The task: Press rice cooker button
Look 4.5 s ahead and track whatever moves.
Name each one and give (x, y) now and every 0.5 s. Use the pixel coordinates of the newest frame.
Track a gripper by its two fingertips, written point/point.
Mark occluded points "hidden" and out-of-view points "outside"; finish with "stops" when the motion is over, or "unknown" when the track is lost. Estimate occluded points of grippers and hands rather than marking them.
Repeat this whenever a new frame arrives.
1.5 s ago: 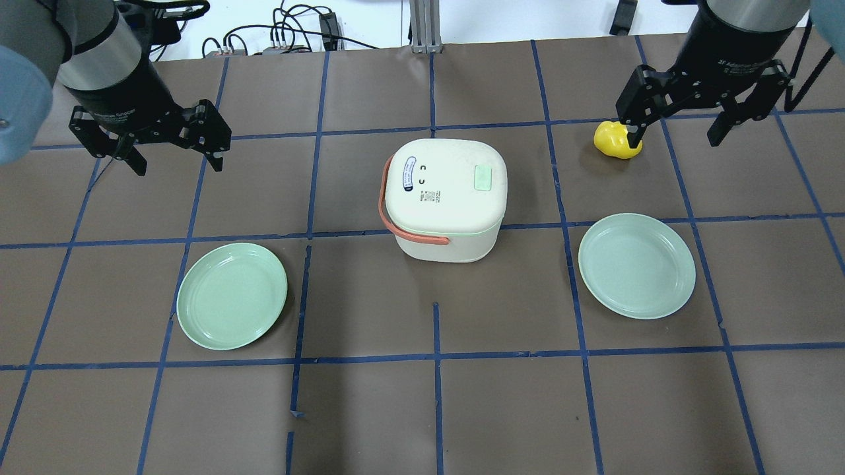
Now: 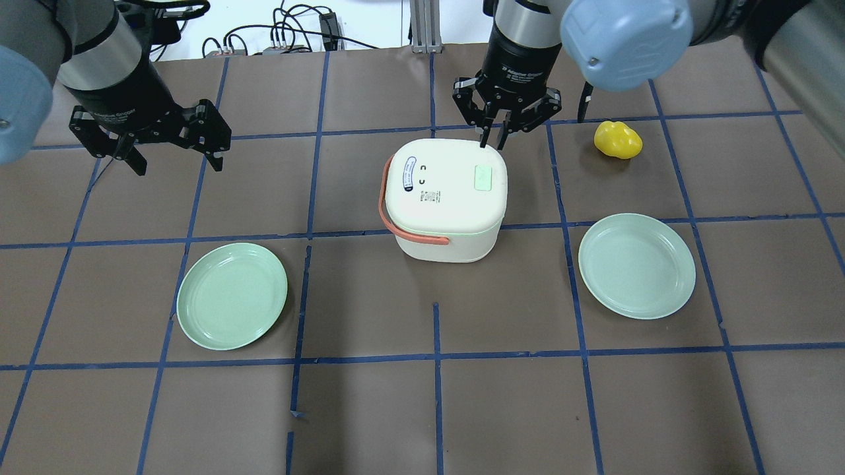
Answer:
white rice cooker lid: (446, 186) (446, 186) (446, 186) (446, 186) (446, 185) (436, 170) (411, 151) (387, 145) stops
robot's right gripper: (481, 143)/(503, 145) (486, 154)/(486, 154) (486, 163)/(486, 163) (486, 172)/(486, 172) (486, 173)/(486, 173) (488, 151)/(491, 151) (543, 79)/(567, 78) (604, 97)/(674, 90) (618, 129)/(689, 122) (614, 124)/(685, 117)

